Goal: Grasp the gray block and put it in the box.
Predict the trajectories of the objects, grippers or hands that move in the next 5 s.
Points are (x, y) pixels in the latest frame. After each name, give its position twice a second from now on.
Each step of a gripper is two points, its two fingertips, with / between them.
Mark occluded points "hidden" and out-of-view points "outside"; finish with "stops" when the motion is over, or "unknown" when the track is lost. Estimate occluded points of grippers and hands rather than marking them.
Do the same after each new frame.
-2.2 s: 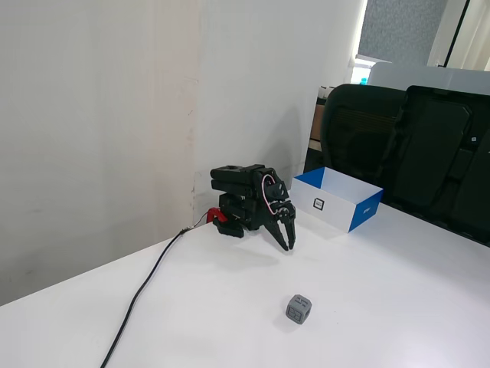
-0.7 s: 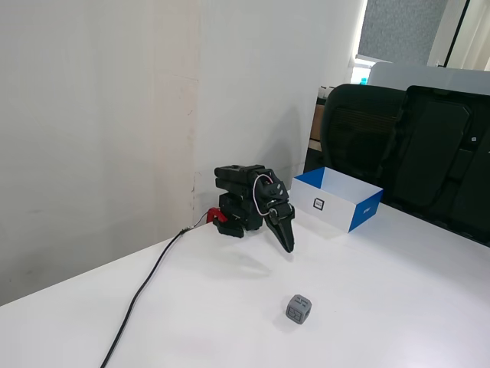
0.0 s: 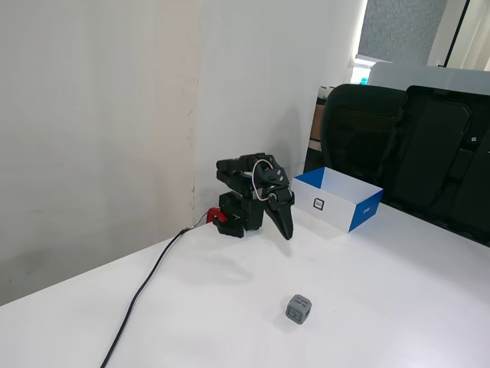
black gripper: (287, 240)/(290, 238) (284, 245)/(288, 245) (280, 249)/(286, 252) (276, 254)/(284, 258) (276, 261)/(295, 272) (276, 266)/(307, 282) (277, 276)/(308, 294) (285, 283)/(319, 303) (290, 289)/(322, 308) (287, 294)/(313, 312) (284, 299)/(304, 316)

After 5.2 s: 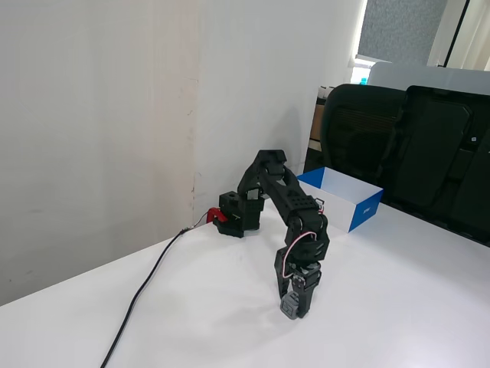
gray block: (292, 305) (288, 300) (287, 287) (296, 258) (309, 234) (321, 217) (333, 203) (344, 188) (347, 177) (341, 179) (341, 173)
black gripper: (283, 301)/(301, 317) (282, 298)/(296, 312) (280, 284)/(294, 299) (289, 257)/(305, 269) (301, 235)/(319, 243) (314, 221)/(332, 223) (327, 208)/(342, 205) (339, 195)/(353, 188) (343, 186)/(354, 177) (338, 186)/(347, 177) (338, 180)/(347, 171)

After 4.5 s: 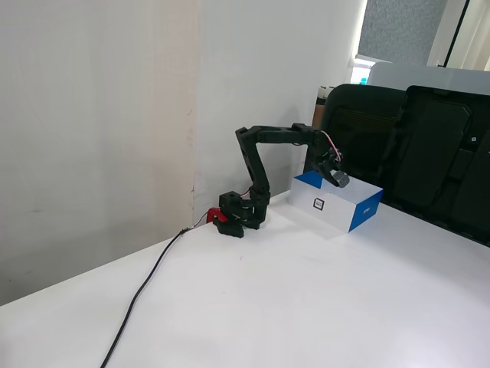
gray block: (341, 179) (341, 173) (344, 183) (346, 193) (349, 203) stops
black gripper: (338, 186)/(347, 177) (338, 180)/(347, 171) (339, 185)/(347, 178) (341, 189)/(346, 185) (342, 194)/(346, 192) (323, 215)/(327, 212) (311, 237)/(314, 235) (303, 251)/(307, 249) (303, 251)/(307, 248) (305, 245)/(308, 242) (305, 244)/(309, 241)

